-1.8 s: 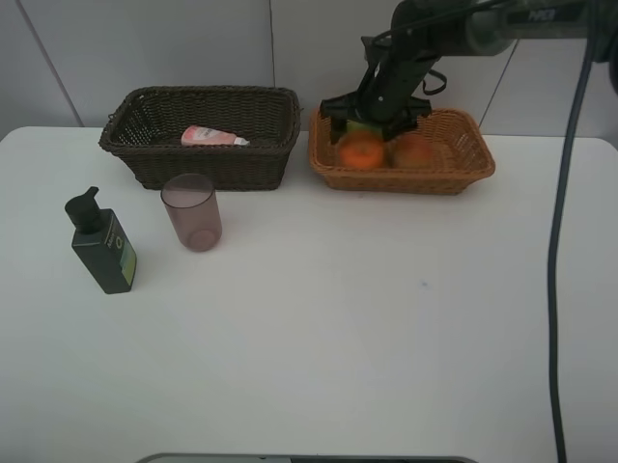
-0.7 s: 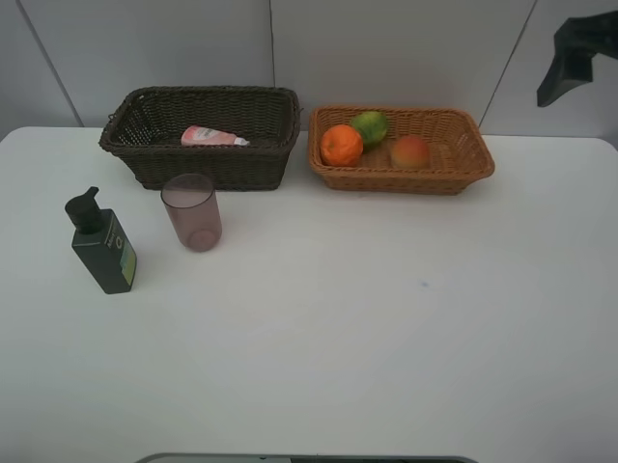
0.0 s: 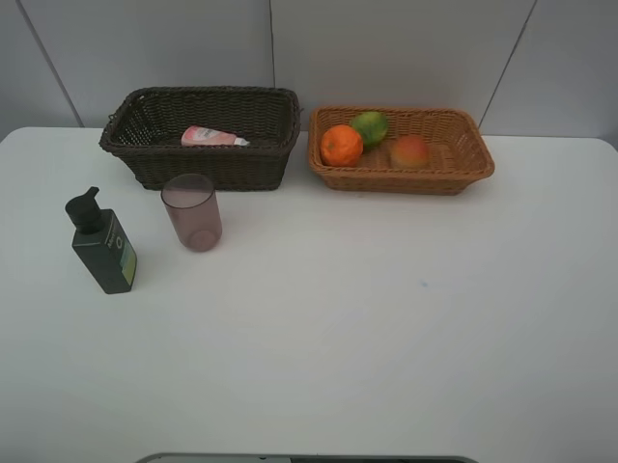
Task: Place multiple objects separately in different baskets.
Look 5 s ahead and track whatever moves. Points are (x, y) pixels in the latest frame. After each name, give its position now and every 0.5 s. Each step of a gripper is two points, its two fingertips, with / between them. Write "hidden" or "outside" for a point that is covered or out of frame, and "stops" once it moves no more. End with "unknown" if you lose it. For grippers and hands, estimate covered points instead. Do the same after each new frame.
left gripper: outside outside outside outside outside outside (0, 210)/(37, 205) (5, 199)/(87, 196) (34, 194)/(111, 194) (45, 200)/(120, 202) (56, 227)/(128, 228)

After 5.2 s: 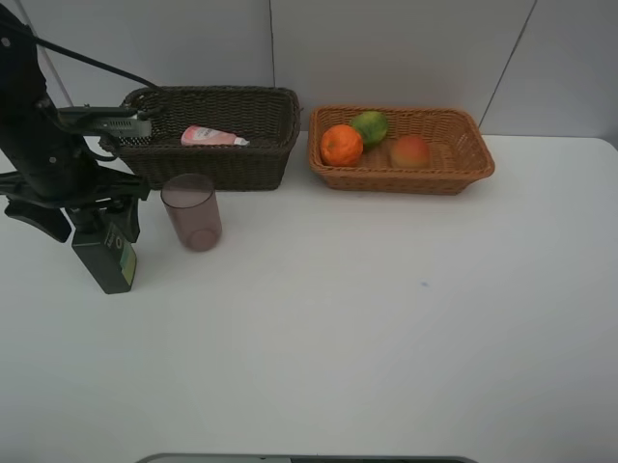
dark green pump bottle: (102, 243) (103, 243) (107, 240) (110, 230) (115, 128) (182, 119) (245, 111) (249, 119) stops
left gripper: (64, 240)/(133, 241) (83, 240)/(126, 241) (87, 237)/(128, 239) (92, 228)/(131, 230) (93, 121)/(133, 122) (162, 115)/(197, 115) (226, 110)/(255, 110) (231, 118)/(260, 117) (211, 103)/(264, 103) (197, 122)/(260, 136) (174, 165)/(232, 189)

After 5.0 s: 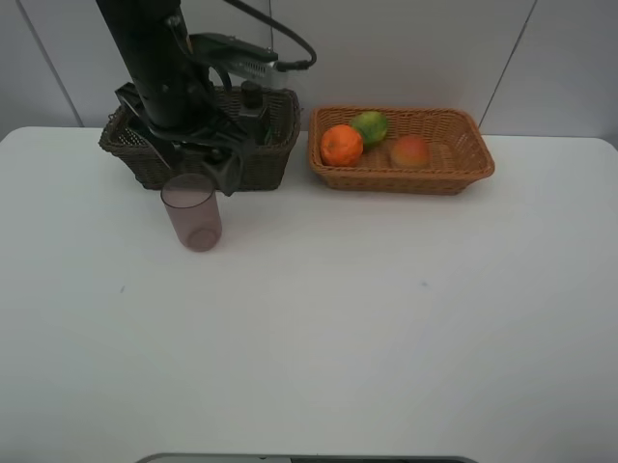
translucent purple cup: (192, 212) (192, 212) (192, 212) (191, 213) (190, 216) (189, 218) (185, 182) (166, 109) (141, 60) (145, 94) (156, 122)
left gripper: (172, 170)/(229, 194) (176, 196)/(230, 224) (180, 218)/(231, 246) (184, 224)/(233, 252) (196, 229)/(222, 244) (205, 231)/(214, 237) (204, 193)/(214, 198) (190, 117)/(201, 120) (167, 67)/(177, 68) (164, 99)/(176, 100) (156, 123)/(191, 126)

